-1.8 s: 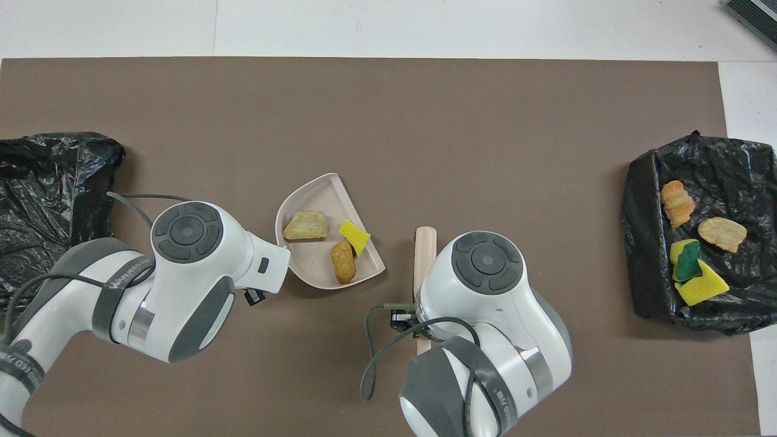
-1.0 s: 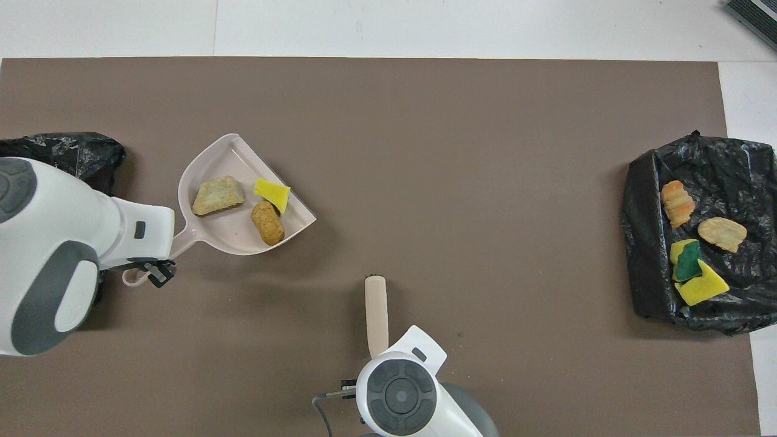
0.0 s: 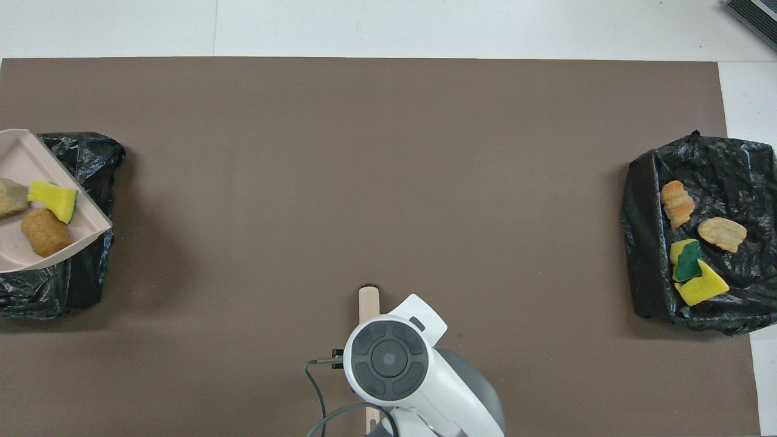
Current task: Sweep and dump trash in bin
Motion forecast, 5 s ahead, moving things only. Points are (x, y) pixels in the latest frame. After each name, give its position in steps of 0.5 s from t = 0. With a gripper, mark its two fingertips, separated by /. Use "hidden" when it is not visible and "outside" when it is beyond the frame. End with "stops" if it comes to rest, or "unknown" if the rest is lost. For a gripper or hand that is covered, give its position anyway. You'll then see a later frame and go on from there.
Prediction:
beige dustpan: (19, 204) (0, 209) (0, 212) hidden hidden hidden hidden (7, 173) (88, 148) (213, 134) (304, 134)
yellow-green sponge piece: (53, 199) hidden hidden (29, 219) (38, 205) (44, 206) (49, 203) (49, 203) hidden hidden hidden
pale bread piece: (0, 198) hidden hidden hidden hidden (14, 228) (29, 225) (40, 232) (40, 232) (40, 232) hidden
brown nugget: (46, 232) hidden hidden (7, 254) (55, 252) (55, 252) (55, 252) (55, 252) (55, 252) (55, 252) hidden
robot's left gripper: outside outside outside outside outside outside outside outside outside (175, 212)/(156, 204) (286, 205)/(268, 202)
robot's right gripper: (407, 358)/(355, 358) (467, 305)/(410, 311) (578, 237)/(521, 252) (656, 206)/(595, 221) (726, 203)/(661, 209) (746, 221)/(678, 220) (737, 222)/(669, 221) stops

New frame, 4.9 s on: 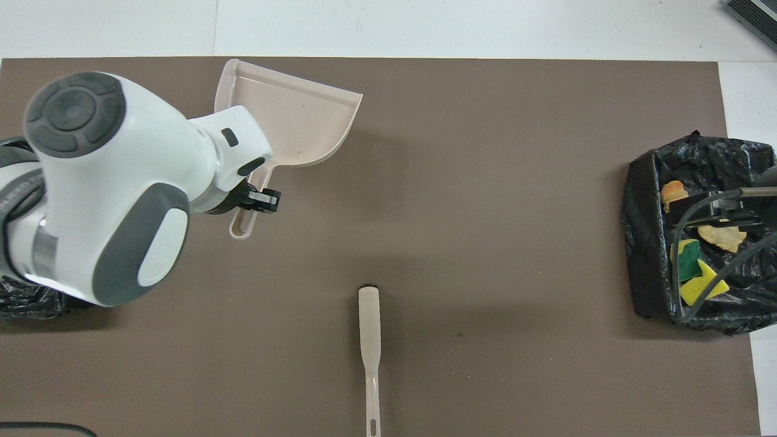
beige dustpan: (287, 127) (350, 151) (371, 165) (372, 173) (376, 178) stops
robot's left gripper: (262, 204)/(244, 200) (341, 220)/(325, 218) (365, 227)/(350, 226) (374, 233)/(360, 232) (378, 234)/(361, 233) (375, 233)/(330, 234) (317, 217)/(266, 222) (255, 227)/(197, 227) (184, 233)/(124, 228) (134, 234)/(73, 227) (97, 231)/(34, 225)

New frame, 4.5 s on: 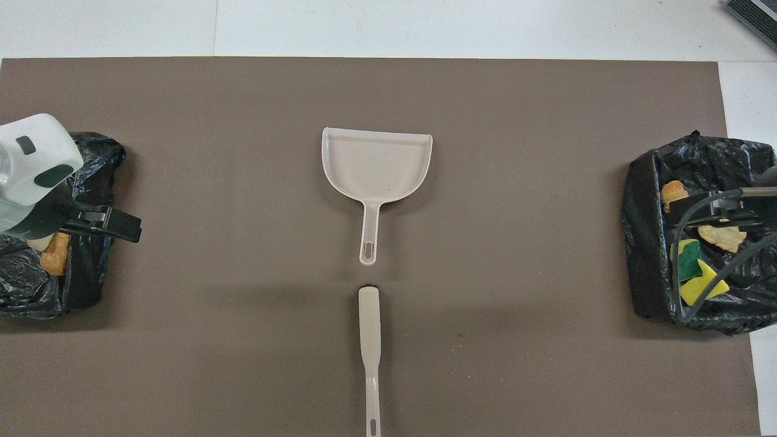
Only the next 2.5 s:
robot's left gripper: (134, 234)/(73, 227) (95, 231)/(33, 225) (87, 234)/(24, 228) (69, 235)/(3, 230) (64, 217)/outside (65, 215)/outside

